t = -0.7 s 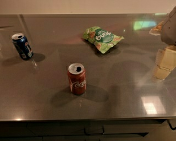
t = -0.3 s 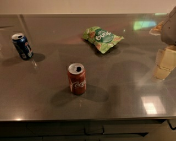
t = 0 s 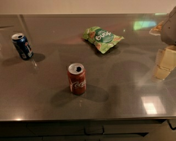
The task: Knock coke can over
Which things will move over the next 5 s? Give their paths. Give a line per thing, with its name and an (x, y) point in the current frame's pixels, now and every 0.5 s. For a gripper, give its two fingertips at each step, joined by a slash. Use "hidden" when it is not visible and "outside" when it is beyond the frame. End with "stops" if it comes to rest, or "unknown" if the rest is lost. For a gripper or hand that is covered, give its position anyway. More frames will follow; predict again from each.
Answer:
red coke can: (77, 79) (77, 79) (77, 79) (77, 79) (77, 79) (77, 79) (77, 79) (77, 78) (78, 76) (80, 73) (86, 64)
robot gripper: (156, 80)/(151, 33) (143, 84)/(137, 39) (124, 89)/(119, 45) (105, 93)/(101, 51) (93, 95)/(91, 52) (84, 95)/(84, 53) (80, 96)/(81, 55) (78, 90)/(80, 58) (76, 85)/(78, 61) (76, 79)/(79, 61) (83, 70)/(85, 54)

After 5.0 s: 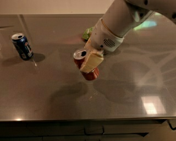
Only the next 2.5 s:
red coke can: (86, 64) (92, 59) (95, 57) (96, 58) (96, 64) (95, 64)
robot gripper: (83, 70)/(85, 54) (90, 66)/(89, 50) (93, 64)/(92, 48) (94, 66)/(93, 50) (94, 70)/(93, 56) (92, 72)/(91, 57)

